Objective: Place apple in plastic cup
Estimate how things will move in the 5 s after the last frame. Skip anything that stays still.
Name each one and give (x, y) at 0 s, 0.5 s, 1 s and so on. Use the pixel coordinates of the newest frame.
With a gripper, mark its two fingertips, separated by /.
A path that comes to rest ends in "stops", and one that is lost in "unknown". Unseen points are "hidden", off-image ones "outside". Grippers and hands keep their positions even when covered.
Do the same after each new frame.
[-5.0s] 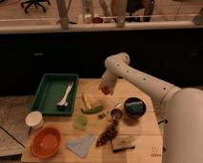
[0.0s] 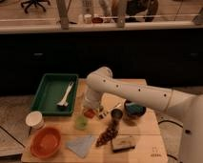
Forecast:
red apple: (90, 113) (90, 114) (90, 115) (91, 116) (91, 117) (91, 118) (91, 119) (92, 120) (91, 119) (88, 118) (84, 117)
robot's right gripper: (89, 117)/(84, 117) (88, 118)/(84, 118) (88, 120)/(84, 120) (89, 121)/(83, 121) (90, 122)/(84, 122) (89, 123)/(85, 123) (90, 124)/(86, 123) (90, 124)/(86, 124) (88, 124)/(87, 123) (84, 122)/(83, 122) (86, 122)/(76, 122)

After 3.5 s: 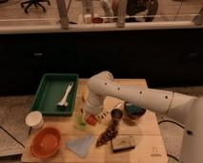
red apple: (92, 120) (91, 119) (88, 118) (84, 117) (81, 117) (81, 120) stops
robot's right gripper: (90, 124)/(86, 124) (88, 124)/(87, 123) (84, 122)/(83, 122) (86, 122)/(76, 122) (91, 121)/(69, 120) (91, 121)/(68, 120) (92, 120)/(69, 119) stops

